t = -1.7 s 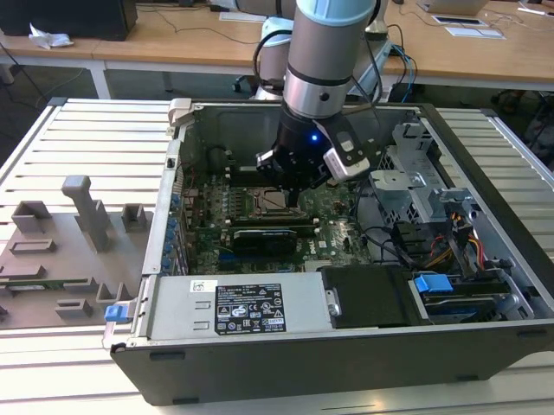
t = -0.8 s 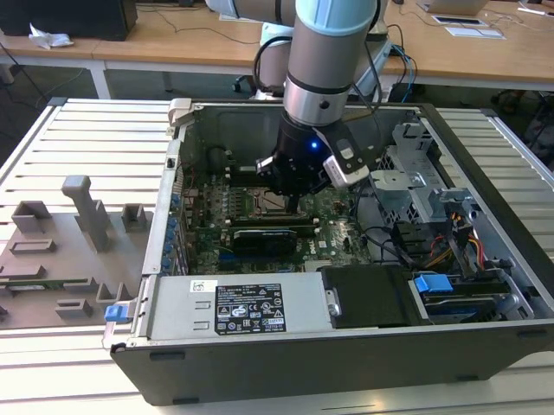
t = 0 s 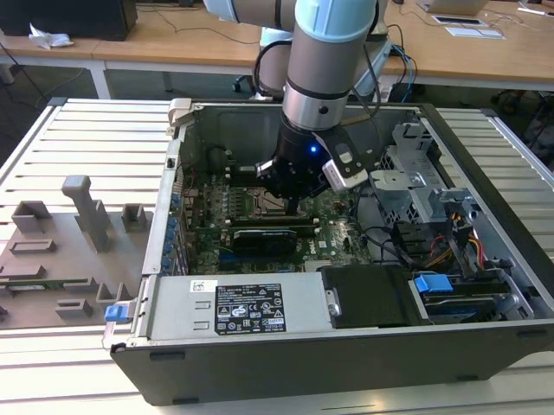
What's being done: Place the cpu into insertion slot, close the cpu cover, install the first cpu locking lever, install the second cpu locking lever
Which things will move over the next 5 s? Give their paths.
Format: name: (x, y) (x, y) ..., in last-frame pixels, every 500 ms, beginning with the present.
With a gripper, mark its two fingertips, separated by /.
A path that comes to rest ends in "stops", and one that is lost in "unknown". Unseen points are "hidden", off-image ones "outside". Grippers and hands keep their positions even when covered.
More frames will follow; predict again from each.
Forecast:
metal cpu cover: (292, 195) (289, 195) (287, 195) (284, 196) (280, 198) (279, 199) stops
gripper: (291, 212)/(290, 212) (290, 209)/(290, 209) (287, 204)/(287, 204) (280, 208)/(280, 208) (274, 211)/(273, 211) (266, 214)/(266, 214) (260, 216)/(260, 216) (256, 218)/(255, 218) (251, 216)/(250, 216) stops

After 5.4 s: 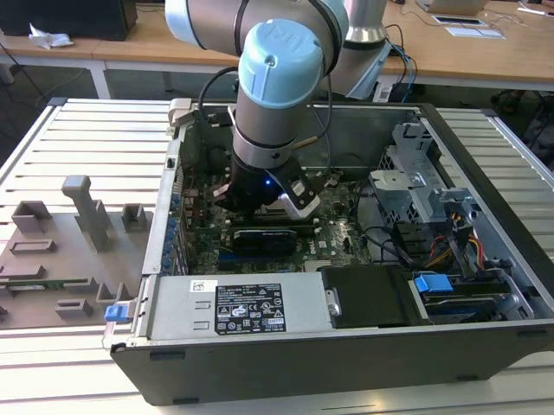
cpu locking lever: hidden hidden hidden hidden (255, 186) (258, 186) (261, 185) (263, 185) (265, 185) stops
gripper: (249, 217)/(248, 217) (249, 216)/(248, 216) (252, 212)/(252, 212) (255, 212)/(255, 212) (256, 204)/(256, 204) (257, 198)/(257, 198) (257, 196)/(257, 196) (265, 196)/(265, 196) (272, 196)/(272, 196) (274, 197)/(274, 197) (277, 194)/(277, 194)

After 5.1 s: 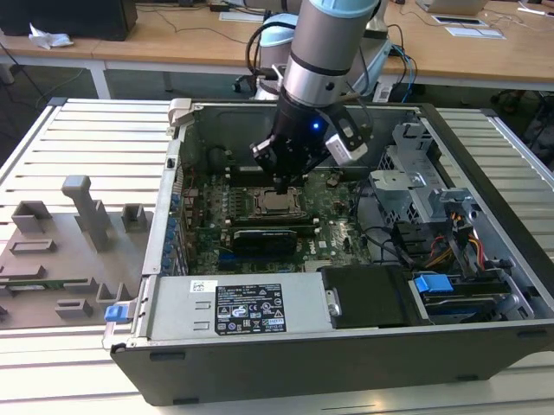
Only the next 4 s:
gripper: (279, 193)/(278, 193) (283, 188)/(283, 188) (284, 185)/(283, 185) (287, 185)/(287, 185) (296, 186)/(296, 186) (293, 186)/(292, 186) (289, 186)/(289, 186) (289, 183)/(289, 183) (290, 174)/(290, 174)

